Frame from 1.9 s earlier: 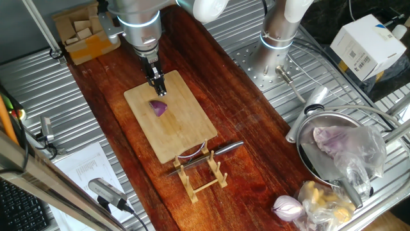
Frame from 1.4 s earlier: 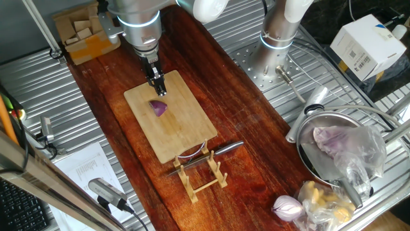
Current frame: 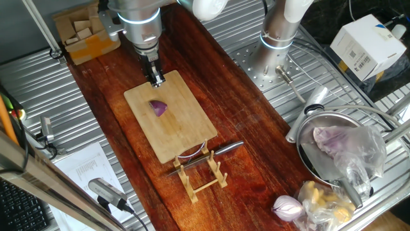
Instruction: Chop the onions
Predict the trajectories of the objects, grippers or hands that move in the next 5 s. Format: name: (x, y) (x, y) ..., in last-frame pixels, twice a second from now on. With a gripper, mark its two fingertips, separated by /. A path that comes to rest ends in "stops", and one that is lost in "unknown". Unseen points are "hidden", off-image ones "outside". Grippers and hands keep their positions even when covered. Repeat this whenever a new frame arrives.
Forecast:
gripper: (155, 88)/(153, 85) (154, 86)/(154, 86) (154, 86)/(154, 86) (154, 86)/(154, 86) (155, 87)/(155, 87) (156, 88)/(156, 88) (156, 88)/(156, 88) (156, 88)/(156, 88) (166, 101)/(166, 101) (168, 103)/(168, 103) (172, 114)/(172, 114)

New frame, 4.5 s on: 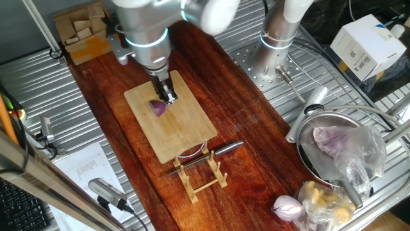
gripper: (168, 103)/(168, 103) (172, 114)/(172, 114) (179, 126)/(179, 126) (179, 126)/(179, 126) (180, 126)/(180, 126) (187, 136)/(187, 136) (189, 137)/(189, 137) (198, 148)/(198, 148) (199, 149)/(199, 149) (201, 154)/(199, 148) (204, 157)/(202, 152)

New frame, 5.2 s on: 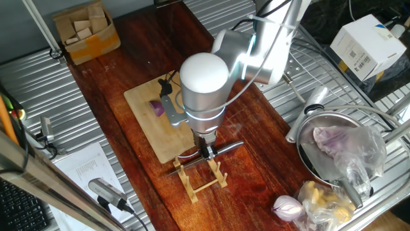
gripper: (206, 156)/(203, 151) (205, 157)/(202, 152) (205, 156)/(202, 151) (206, 158)/(202, 150) (203, 160)/(201, 155) stops

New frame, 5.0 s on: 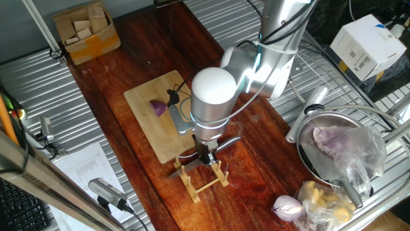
gripper: (204, 163)/(202, 158) (202, 160)/(202, 160) (200, 163)/(200, 162) (200, 164)/(199, 162) (203, 164)/(200, 160) (205, 164)/(202, 160) (204, 166)/(202, 161) (203, 164)/(203, 164) (200, 163)/(200, 163) (198, 154)/(198, 154) (198, 156)/(198, 156)

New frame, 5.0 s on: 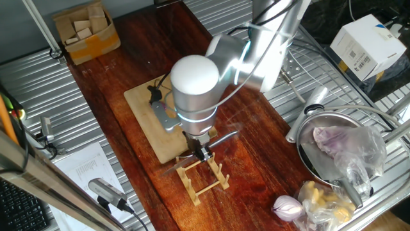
steel kitchen knife: (200, 153) (201, 154) (201, 152) (202, 144) (200, 140) (194, 128) (194, 128) (184, 114) (178, 106) (177, 105) (167, 99)
gripper: (198, 156)/(198, 156) (198, 156)/(197, 156) (200, 154)/(200, 154) (201, 146)/(201, 146) (199, 142)/(199, 141) (193, 129)/(193, 129) (192, 130)/(192, 130) (183, 116)/(183, 116) (178, 108)/(178, 108) (178, 107)/(178, 107) (161, 99)/(161, 99)

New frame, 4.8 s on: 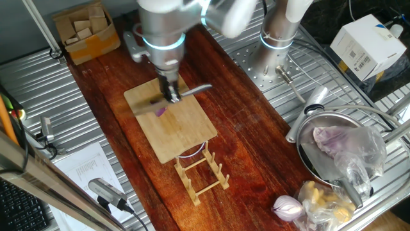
steel kitchen knife: (172, 101) (161, 98) (156, 93) (154, 93) (153, 96) (152, 97) (153, 98) stops
gripper: (168, 102)/(168, 102) (159, 99)/(159, 99) (155, 95)/(155, 95) (155, 93)/(155, 93) (151, 99)/(151, 99) (152, 98)/(152, 98) (152, 99)/(152, 98) (153, 103)/(153, 103) stops

